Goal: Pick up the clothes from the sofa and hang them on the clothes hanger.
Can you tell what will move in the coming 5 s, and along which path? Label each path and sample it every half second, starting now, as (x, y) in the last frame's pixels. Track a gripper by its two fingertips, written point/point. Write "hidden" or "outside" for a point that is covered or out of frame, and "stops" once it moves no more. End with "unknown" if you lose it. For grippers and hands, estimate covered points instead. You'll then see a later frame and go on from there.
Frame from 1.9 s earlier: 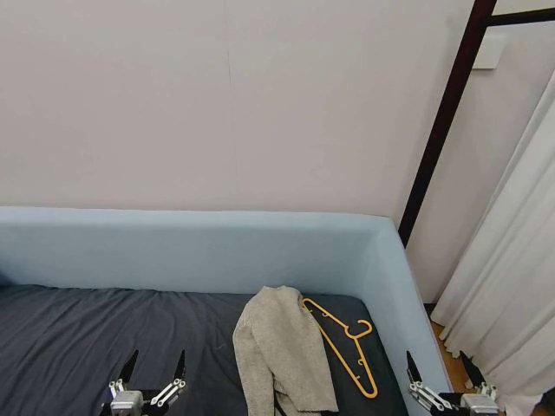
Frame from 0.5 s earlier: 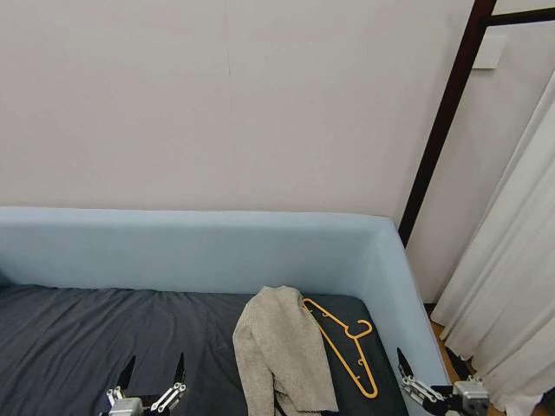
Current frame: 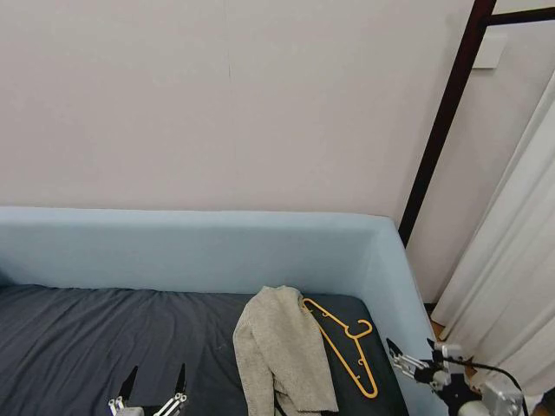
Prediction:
beige knit jacket: (283, 355) (283, 355) (283, 355) (283, 355) (283, 355) (283, 355) (283, 354) (283, 351) (270, 321) (228, 284) (198, 303)
robot's left gripper: (137, 370)/(181, 367) (136, 384)/(180, 380) (135, 391)/(180, 386) (130, 397)/(176, 391) (123, 404)/(170, 397) (118, 405)/(165, 396) (120, 405)/(167, 396) (121, 403)/(168, 394) (124, 397)/(170, 388) (120, 399)/(167, 389) (114, 409)/(162, 397)
robot's right gripper: (427, 340)/(391, 339) (384, 302)/(356, 301) (324, 298)/(298, 298) (299, 312)/(275, 308) (292, 322)/(269, 318) (285, 328)/(268, 325) (280, 324)/(275, 324) (275, 306)/(275, 306) (267, 253)/(266, 253) (219, 196)/(219, 196) (211, 222)/(210, 222)

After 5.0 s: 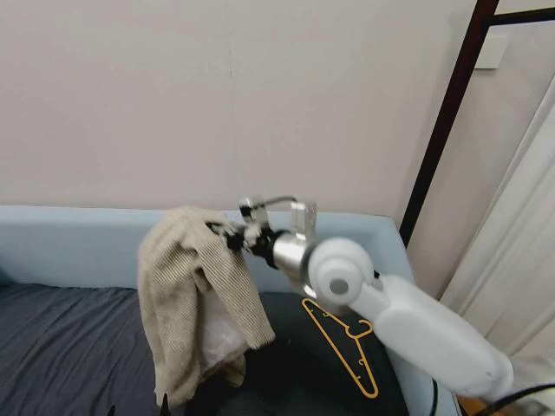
beige knit jacket: (198, 303) (232, 372) (248, 378) (262, 381) stops
robot's left gripper: (114, 409)/(162, 397) (122, 414)/(170, 404) (125, 411)/(172, 402) (127, 408)/(173, 399) (129, 407)/(175, 399) (126, 411)/(172, 402) (128, 409)/(174, 399) (128, 409)/(174, 400) (127, 412)/(172, 403) stops
robot's right gripper: (211, 222)/(210, 222) (291, 366)/(291, 366) (329, 404)/(329, 404) (373, 379)/(360, 384) (355, 336)/(326, 345) (295, 339)/(267, 344) (335, 367)/(307, 370) (337, 342)/(309, 349) (306, 329)/(281, 341) (321, 343)/(297, 354) (325, 351)/(301, 362)

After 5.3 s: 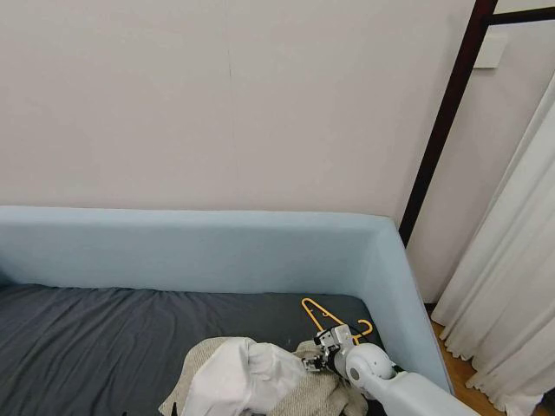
beige knit jacket: (262, 381) (262, 381) (264, 379) (270, 366) (272, 350) (270, 346) (268, 343) (271, 344) (274, 345) stops
robot's left gripper: outside/(172, 406) (126, 414)/(172, 405) (125, 410)/(171, 401) (123, 395)/(168, 386) (113, 369)/(158, 359) (136, 317)/(169, 314) (174, 307)/(198, 310) (217, 315)/(235, 323) (240, 335)/(258, 346) (242, 335)/(249, 340) (241, 339)/(241, 339)
robot's right gripper: (323, 353)/(304, 360) (318, 357)/(313, 358) (317, 355)/(317, 355) (313, 297)/(313, 297) (312, 245)/(312, 245) (313, 248)/(313, 248) (304, 252)/(304, 253) (317, 250)/(316, 250) (315, 251)/(314, 252) (314, 255)/(313, 255) (314, 258)/(314, 258)

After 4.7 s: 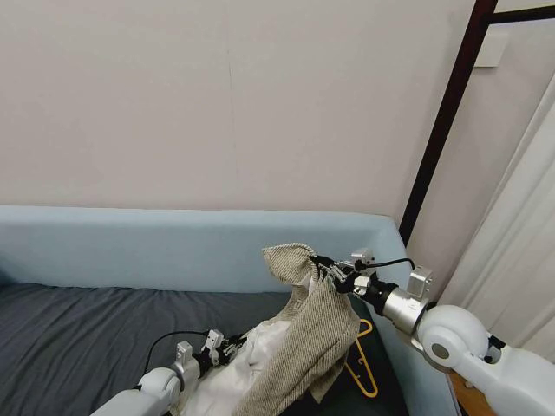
beige knit jacket: (275, 347) (275, 347) (271, 328) (262, 335) (253, 343) (248, 362) (252, 367) (256, 372) stops
robot's left gripper: (241, 336)/(245, 338) (238, 334)/(238, 335) (217, 284)/(217, 284) (190, 230)/(190, 230) (192, 250)/(192, 250) (187, 307)/(187, 307) (193, 343)/(194, 343) (198, 352)/(206, 355) (182, 329)/(206, 337) (159, 301)/(183, 304) (199, 304)/(214, 312)
robot's right gripper: (314, 257)/(313, 257) (314, 258)/(314, 258) (317, 248)/(317, 249) (333, 229)/(332, 229) (346, 286)/(346, 286) (333, 323)/(333, 323) (331, 337)/(331, 337) (336, 339)/(326, 340) (344, 340)/(320, 345) (338, 333)/(310, 340) (353, 327)/(324, 333)

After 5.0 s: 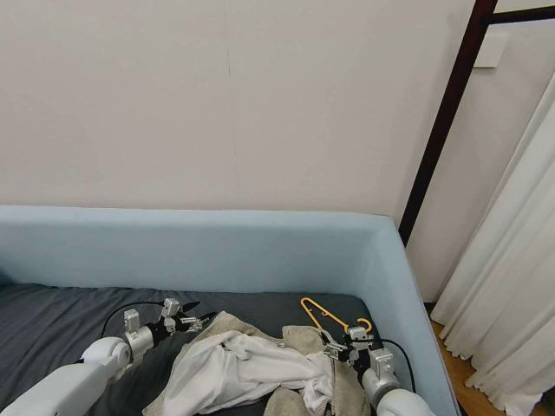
robot's left gripper: (199, 304)/(214, 312) (203, 308)/(217, 316) (214, 319)/(228, 328) (222, 323)/(228, 327) (221, 333)/(221, 333) (215, 313)/(215, 313) (179, 300)/(179, 300) (169, 310)/(169, 311) (174, 313)/(174, 313) (179, 315)/(179, 315) (180, 316)/(180, 316)
robot's right gripper: (353, 327)/(324, 333) (358, 324)/(329, 329) (360, 321)/(331, 326) (359, 321)/(330, 326) (360, 319)/(331, 324) (363, 316)/(334, 319) (366, 327)/(338, 325) (378, 343)/(351, 339) (376, 348)/(350, 347) (368, 354)/(355, 354) (362, 354)/(360, 354)

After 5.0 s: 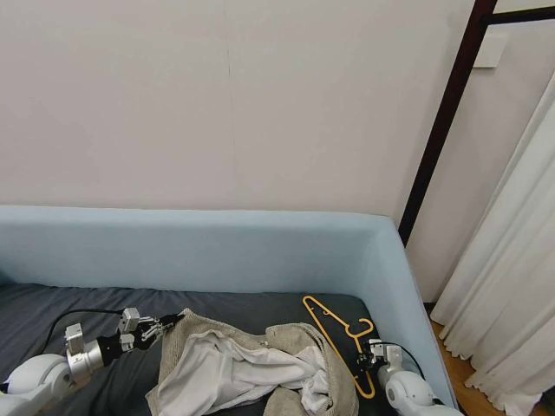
beige knit jacket: (249, 367) (249, 367) (249, 364) (253, 358) (255, 357) (255, 358) (249, 360) (245, 363) (245, 363) (246, 358) (255, 352)
yellow clothes hanger: (343, 341) (344, 314) (348, 286) (320, 306) (301, 326) (282, 332) (266, 332) (256, 330) (253, 328) (252, 320) (265, 305)
robot's left gripper: (180, 316)/(180, 316) (182, 314)/(182, 314) (185, 301)/(185, 301) (185, 285)/(185, 285) (195, 281)/(195, 281) (217, 286)/(217, 286) (239, 305)/(239, 305) (250, 314)/(250, 314) (246, 307)/(247, 307) (268, 318)/(268, 318) (275, 358)/(275, 358)
robot's right gripper: (362, 354)/(360, 354) (364, 325)/(362, 326) (382, 287)/(380, 287) (359, 307)/(358, 308) (340, 344)/(338, 346) (321, 342)/(319, 343) (302, 341)/(301, 343) (286, 330)/(285, 332) (286, 331)/(284, 333) (280, 321)/(279, 322) (300, 300)/(298, 301)

